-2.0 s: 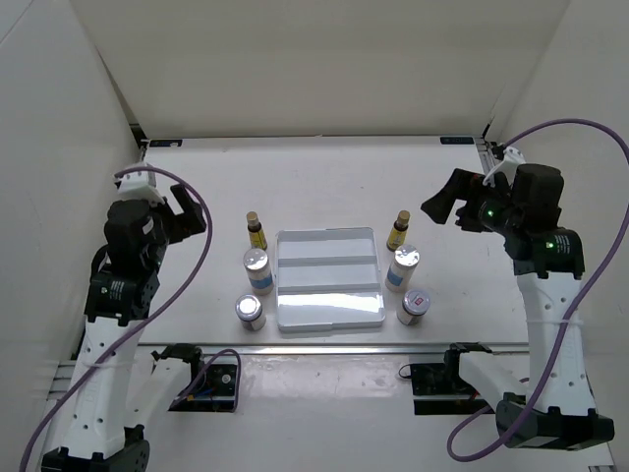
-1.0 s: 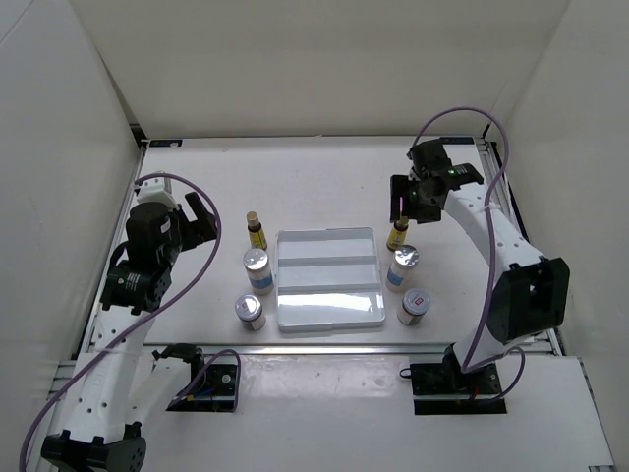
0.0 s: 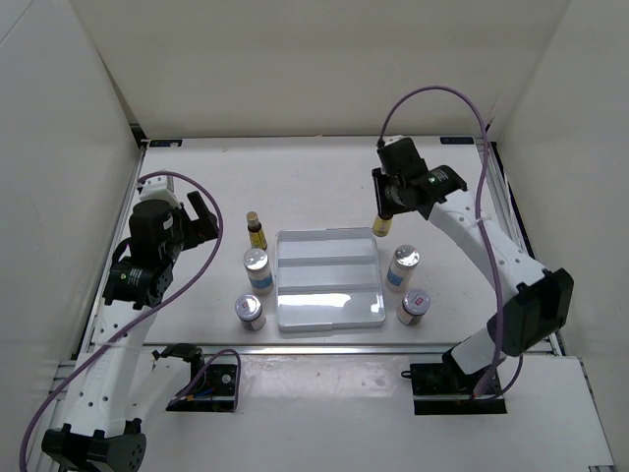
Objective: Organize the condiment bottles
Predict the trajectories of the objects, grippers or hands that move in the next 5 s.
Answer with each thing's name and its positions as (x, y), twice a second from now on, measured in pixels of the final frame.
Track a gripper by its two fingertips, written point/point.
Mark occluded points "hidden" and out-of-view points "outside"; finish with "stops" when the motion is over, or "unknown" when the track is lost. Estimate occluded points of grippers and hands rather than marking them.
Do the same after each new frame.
small yellow-labelled bottle: (384, 217) (362, 235) stops
small yellow-labelled bottle: (257, 231) (257, 231) (257, 231) (257, 231) (256, 231) (256, 230) (289, 204) (293, 214) (297, 225) (300, 234) (300, 234)
robot's left gripper: (178, 226)/(213, 216) (178, 226)/(213, 216) (183, 227)/(217, 218) (224, 203)/(252, 199) (240, 218)/(262, 217) (245, 219)/(256, 218) (276, 190)/(288, 191) (292, 217)/(303, 219) (289, 218)/(313, 223) (272, 201)/(306, 206) (215, 226)/(253, 227)
robot's right gripper: (382, 208)/(393, 206) (358, 224)/(368, 221) (347, 227)/(381, 219) (382, 216)/(422, 209) (404, 243)/(445, 238) (410, 250)/(450, 246) (413, 254)/(454, 250) (415, 259)/(456, 256) (394, 259)/(432, 256) (388, 263)/(422, 263) (397, 263)/(421, 263)

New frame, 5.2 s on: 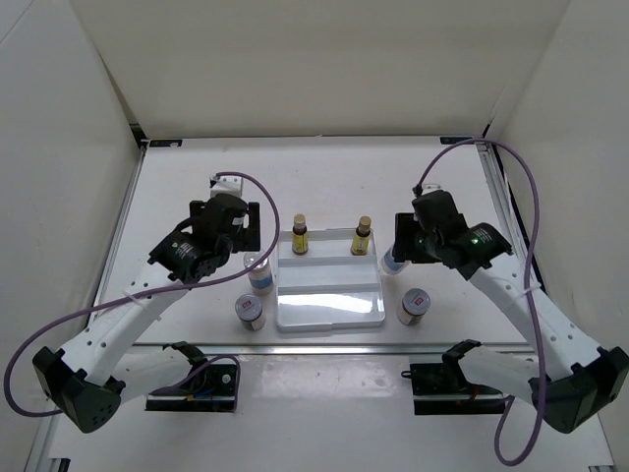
white shaker with blue label: (399, 254) (373, 256) (365, 261) stops
white shaker with blue label: (258, 271) (258, 271) (258, 271) (258, 271) (259, 271) (272, 268) (296, 263) stops
robot's left gripper: (214, 230)/(251, 232) (214, 229)/(250, 231) (221, 232)/(257, 235) (240, 249)/(275, 252) (247, 258)/(270, 259) (257, 233)/(283, 234) (283, 245)/(307, 249) (279, 250)/(312, 254) (243, 237)/(280, 237) (232, 276)/(267, 273) (229, 285)/(264, 280)
robot's right gripper: (394, 252)/(418, 252) (364, 257)/(387, 253) (357, 262)/(382, 257) (362, 248)/(397, 243) (375, 257)/(412, 252) (389, 261)/(426, 257) (401, 269)/(439, 266) (401, 282)/(440, 285) (396, 302)/(433, 313) (403, 298)/(427, 308) (402, 297)/(426, 307)

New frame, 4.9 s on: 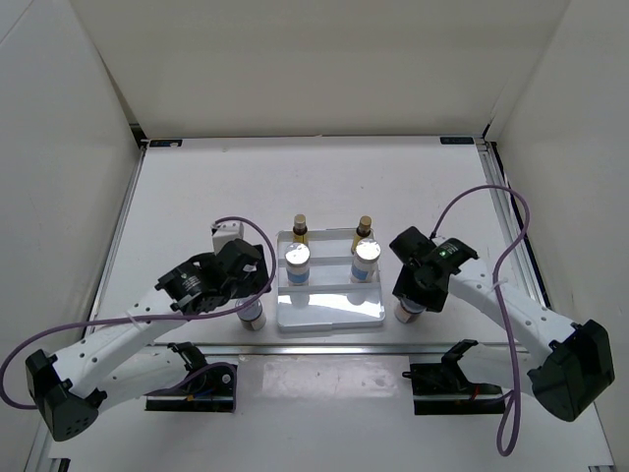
short silver-lidded jar: (411, 305) (406, 304) (380, 299) (364, 301) stops
short silver-lidded jar: (251, 312) (251, 312) (251, 312) (251, 312) (251, 312) (251, 312) (261, 304) (282, 297) (293, 302) stops
robot's left gripper: (230, 283)/(265, 279) (229, 285)/(264, 281) (229, 286)/(263, 281) (228, 292)/(262, 288) (229, 298)/(263, 293) (236, 302)/(261, 298) (244, 287)/(270, 284) (267, 284)/(293, 284) (284, 288)/(309, 289) (278, 284)/(312, 285) (221, 237)/(260, 237)
robot's right gripper: (402, 297)/(426, 307) (398, 296)/(423, 303) (366, 292)/(392, 292) (353, 296)/(378, 295) (345, 295)/(382, 295) (349, 289)/(387, 289) (358, 285)/(396, 286) (361, 284)/(400, 286) (365, 285)/(405, 287) (369, 287)/(408, 287) (394, 277)/(435, 277)

